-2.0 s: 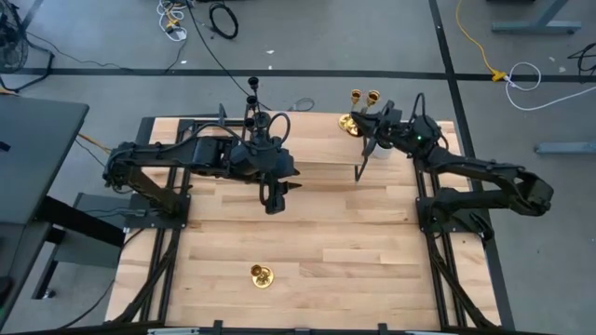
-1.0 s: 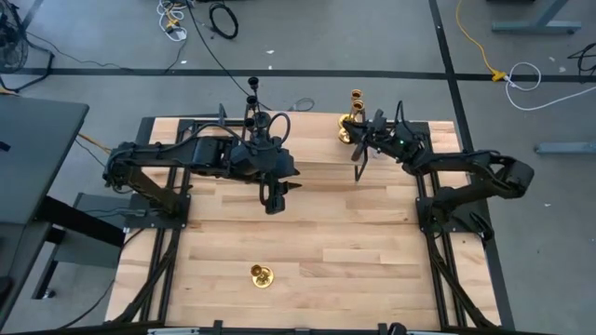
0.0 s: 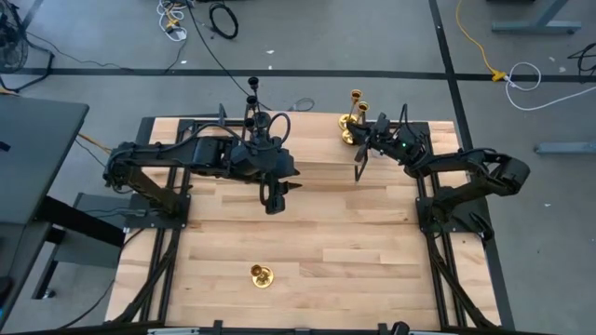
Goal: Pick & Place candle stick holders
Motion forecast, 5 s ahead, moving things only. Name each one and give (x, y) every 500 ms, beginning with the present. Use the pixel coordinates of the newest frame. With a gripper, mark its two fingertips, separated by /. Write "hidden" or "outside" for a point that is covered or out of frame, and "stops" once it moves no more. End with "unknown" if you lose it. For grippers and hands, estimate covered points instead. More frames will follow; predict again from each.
robot's left gripper: (300, 174)/(301, 184) (300, 174)/(301, 184) (300, 174)/(301, 184) (300, 174)/(301, 184) (300, 174)/(301, 184) (300, 175)/(301, 184) (300, 176)/(301, 185) (300, 176)/(301, 185) (300, 176)/(301, 186) (299, 177)/(300, 187) (287, 194)/(287, 203)
robot's right gripper: (346, 126)/(346, 125) (343, 123)/(343, 123) (344, 123)/(344, 122) (343, 122)/(344, 121) (342, 124)/(343, 123) (341, 126)/(342, 125) (342, 126)/(342, 125) (340, 128)/(342, 124) (348, 132)/(352, 123) (363, 138)/(368, 128) (367, 184)/(363, 174)

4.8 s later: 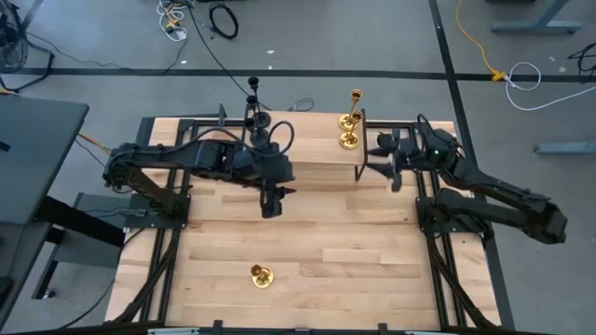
short gold candlestick holder: (262, 275) (262, 275) (262, 275) (262, 275) (262, 275) (262, 275) (262, 276) (266, 274) (276, 265) (289, 249) (308, 212)
robot's left gripper: (295, 181)/(296, 191) (273, 213)/(272, 223) (247, 254)/(248, 264) (251, 272)/(252, 281) (257, 270)/(257, 279) (266, 270)/(266, 279) (266, 272)/(266, 278) (267, 275)/(267, 275) (275, 268)/(275, 268) (295, 246)/(295, 246) (313, 200)/(313, 200)
robot's right gripper: (364, 163)/(365, 153) (376, 213)/(368, 202) (375, 224)/(367, 212) (373, 220)/(366, 208) (373, 220)/(366, 208) (373, 221)/(366, 208) (373, 221)/(366, 208) (373, 221)/(366, 208) (369, 222)/(362, 210) stops

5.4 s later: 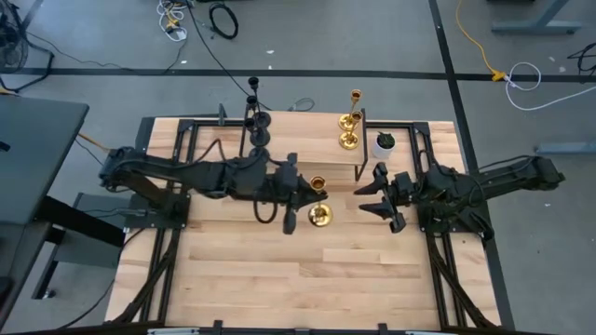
short gold candlestick holder: (319, 202) (320, 203) (320, 203) (320, 204) (320, 204) (319, 204) (325, 203) (333, 196) (352, 179) (357, 160) (354, 147)
robot's left gripper: (327, 194)/(327, 194) (330, 196)/(330, 196) (330, 196)/(330, 196) (329, 196)/(329, 196) (329, 196)/(329, 196) (329, 195)/(329, 197) (324, 197)/(324, 201) (308, 210)/(307, 214) (302, 214)/(302, 217) (297, 217)/(298, 220) (296, 222)/(297, 226)
robot's right gripper: (357, 206)/(354, 193) (345, 207)/(341, 194) (323, 209)/(320, 196) (315, 209)/(312, 196) (314, 205)/(313, 201) (313, 203)/(313, 202) (317, 202)/(317, 201) (325, 198)/(324, 198) (348, 179)/(348, 178) (351, 158)/(351, 158) (349, 144)/(349, 144)

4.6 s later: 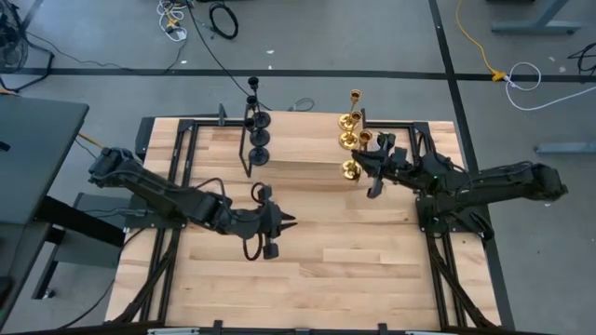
short gold candlestick holder: (357, 156) (353, 145) (354, 140) (357, 138) (351, 140) stops
robot's left gripper: (297, 219)/(297, 222) (296, 223)/(297, 226) (294, 230)/(294, 233) stops
robot's right gripper: (351, 154)/(351, 154) (348, 143)/(348, 142) (348, 138)/(348, 138) (353, 136)/(353, 136) (347, 138)/(347, 138) (345, 139)/(346, 139) (347, 143)/(347, 142) (349, 141)/(349, 140) (347, 144)/(349, 140) (353, 146)/(356, 140) (360, 168)/(360, 163)

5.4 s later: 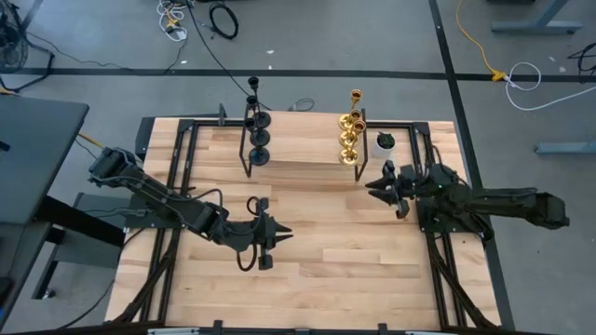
robot's left gripper: (293, 231)/(294, 235) (294, 229)/(294, 232) (296, 217)/(297, 220) (297, 227)/(298, 230) (279, 204)/(279, 207) (251, 202)/(251, 205) (242, 200)/(242, 203) (227, 178)/(227, 180) (224, 167)/(225, 169) (224, 166)/(225, 168) (234, 194)/(234, 197)
robot's right gripper: (367, 191)/(365, 185) (367, 208)/(365, 202) (371, 214)/(369, 207) (371, 215)/(369, 208) (381, 207)/(379, 200) (388, 201)/(386, 194) (415, 191)/(412, 184) (414, 193)/(411, 185) (377, 211)/(375, 204) stops

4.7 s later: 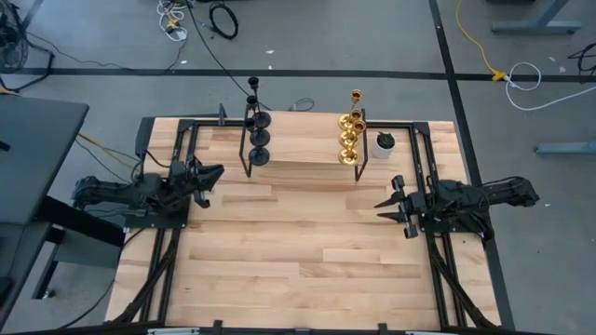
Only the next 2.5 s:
robot's left gripper: (224, 166)/(225, 168) (230, 213)/(229, 216) stops

